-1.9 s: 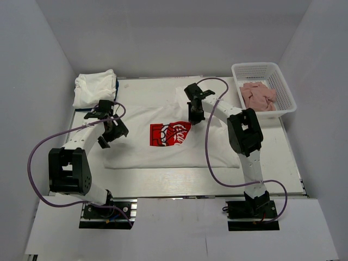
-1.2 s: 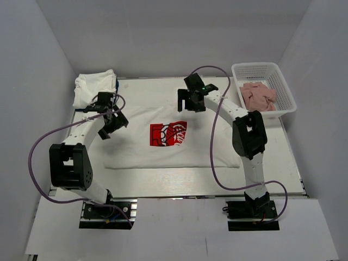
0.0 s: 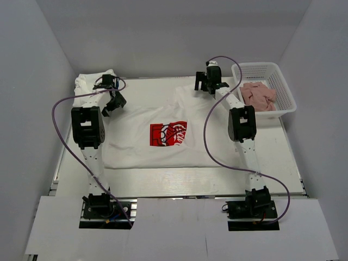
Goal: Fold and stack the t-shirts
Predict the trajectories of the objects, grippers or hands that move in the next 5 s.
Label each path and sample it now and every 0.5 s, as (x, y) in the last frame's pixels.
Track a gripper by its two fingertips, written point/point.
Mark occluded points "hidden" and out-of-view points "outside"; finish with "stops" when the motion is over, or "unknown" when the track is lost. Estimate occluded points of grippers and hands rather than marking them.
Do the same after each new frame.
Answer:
folded white t-shirt: (95, 89) (95, 89) (95, 89) (97, 91) (101, 95) (102, 96) (102, 97) (104, 99) (109, 103) (111, 106) (111, 107)
folded blue t-shirt: (97, 95) (97, 95) (97, 95) (99, 96) (103, 100) (105, 101) (105, 102) (107, 103) (111, 108) (113, 111) (114, 112)
robot's left gripper: (108, 115)/(121, 107) (108, 115)/(119, 108) (113, 111)/(116, 108) (118, 109)/(118, 109) (117, 110)/(117, 110) (118, 108)/(118, 108) (122, 112)/(122, 112) (124, 119)/(124, 119) (126, 124)/(126, 124) (129, 130)/(129, 130) (122, 135)/(135, 127)
robot's right gripper: (196, 86)/(209, 86) (197, 90)/(197, 90) (201, 90)/(201, 90) (201, 90)/(201, 90) (206, 91)/(206, 91) (207, 91)/(207, 91) (208, 94)/(208, 94) (209, 96)/(209, 96) (212, 101)/(212, 101) (213, 104)/(213, 104) (212, 104)/(214, 103)

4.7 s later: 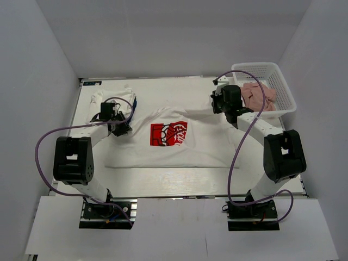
white t-shirt with red logo: (173, 138) (173, 138) (173, 138) (173, 138) (168, 135) (162, 132) (162, 132) (168, 134) (173, 135) stops
folded white t-shirt: (111, 107) (111, 107) (111, 107) (111, 107) (107, 100) (100, 91) stops
folded blue t-shirt: (114, 112) (114, 112) (114, 112) (114, 112) (109, 105) (102, 96) stops
robot's left gripper: (127, 131)/(132, 129) (118, 130)/(132, 122) (110, 132)/(125, 123) (116, 128)/(129, 120) (112, 120)/(125, 111) (107, 111)/(119, 102) (107, 111)/(120, 102) (105, 110)/(118, 102) (107, 108)/(119, 100) (119, 127)/(132, 118) (121, 144)/(133, 133)
robot's right gripper: (213, 103)/(213, 103) (206, 102)/(221, 99) (208, 102)/(225, 100) (205, 109)/(220, 107) (203, 109)/(218, 108) (200, 110)/(215, 108) (177, 139)/(188, 131) (185, 145)/(198, 139) (189, 139)/(201, 133) (186, 129)/(200, 124) (190, 132)/(204, 128)

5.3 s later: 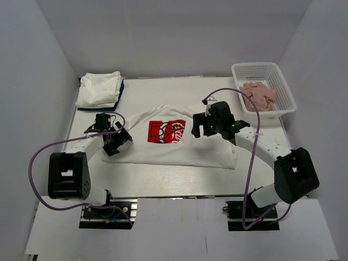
robot's left gripper: (119, 151)/(131, 140) (114, 126)/(128, 116) (120, 126)/(127, 123) (124, 123)/(124, 123) (123, 111)/(123, 111) (123, 110)/(123, 110) (124, 111)/(124, 111) (124, 115)/(124, 115) stops
robot's right gripper: (192, 132)/(207, 128) (198, 120)/(213, 118) (204, 113)/(219, 112) (205, 115)/(221, 114) (212, 114)/(228, 115) (213, 118)/(219, 118) (214, 119)/(223, 120) (211, 117)/(220, 118) (211, 117)/(218, 118) (221, 116)/(231, 117) (216, 118)/(226, 118)

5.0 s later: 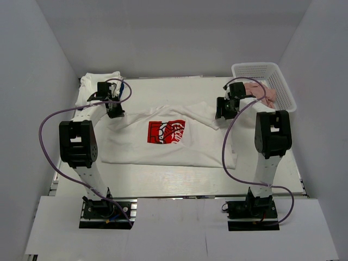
white t-shirt with red logo: (171, 136) (171, 136) (171, 135) (171, 133) (171, 134) (171, 137) (171, 142) (172, 145) stops
robot's left gripper: (124, 115)/(124, 115) (123, 115)/(123, 115) (123, 111)/(123, 111) (124, 105)/(124, 105) (118, 109)/(118, 109) (113, 113)/(113, 113) (108, 125)/(108, 125) (106, 145)/(106, 145) (102, 167)/(112, 152) (106, 142)/(116, 128) (115, 149)/(126, 136)
robot's right gripper: (216, 118)/(226, 118) (218, 117)/(218, 117) (218, 101)/(218, 101) (215, 91)/(215, 91) (222, 97)/(222, 97) (229, 105)/(229, 105) (231, 127)/(231, 127) (233, 147)/(233, 147) (224, 155)/(240, 160) (208, 135)/(221, 137) (206, 130)/(206, 130)

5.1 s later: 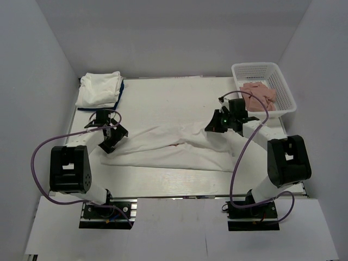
robot's left gripper: (115, 149)/(126, 136) (114, 149)/(126, 137) (110, 146)/(123, 134) (107, 160)/(118, 150) (115, 154)/(115, 154) (111, 140)/(111, 140) (109, 138)/(109, 138) (107, 137)/(107, 137) (107, 137)/(107, 137) (107, 128)/(107, 128) (108, 119)/(108, 119)
robot's right gripper: (205, 129)/(205, 129) (207, 119)/(207, 119) (210, 156)/(222, 156) (211, 147)/(224, 149) (209, 147)/(223, 149) (212, 139)/(225, 130) (205, 144)/(214, 132) (200, 157)/(208, 144) (202, 156)/(211, 145) (209, 139)/(209, 139) (211, 126)/(211, 126)

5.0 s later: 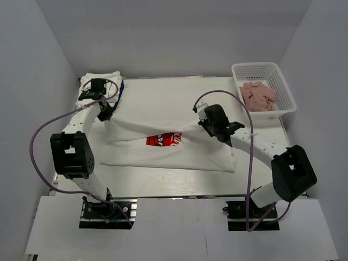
white t-shirt with red logo: (168, 144) (167, 139) (168, 144) (169, 147) (167, 150) (167, 150) (167, 150) (163, 147) (163, 151) (162, 151) (161, 154)
robot's left gripper: (108, 118)/(108, 118) (110, 103)/(110, 103) (109, 124)/(109, 124) (108, 143)/(108, 143) (98, 143)/(111, 132) (119, 128)/(131, 117) (121, 140)/(133, 129) (123, 157)/(136, 146) (137, 187)/(152, 176) (147, 132)/(162, 126) (170, 109)/(181, 103)
robot's right gripper: (211, 126)/(211, 126) (212, 106)/(212, 106) (209, 123)/(209, 123) (208, 149)/(208, 149) (204, 159)/(215, 147) (192, 141)/(206, 134) (200, 156)/(214, 151) (194, 131)/(209, 128) (175, 107)/(185, 99) (179, 101)/(191, 93) (194, 122)/(207, 116)

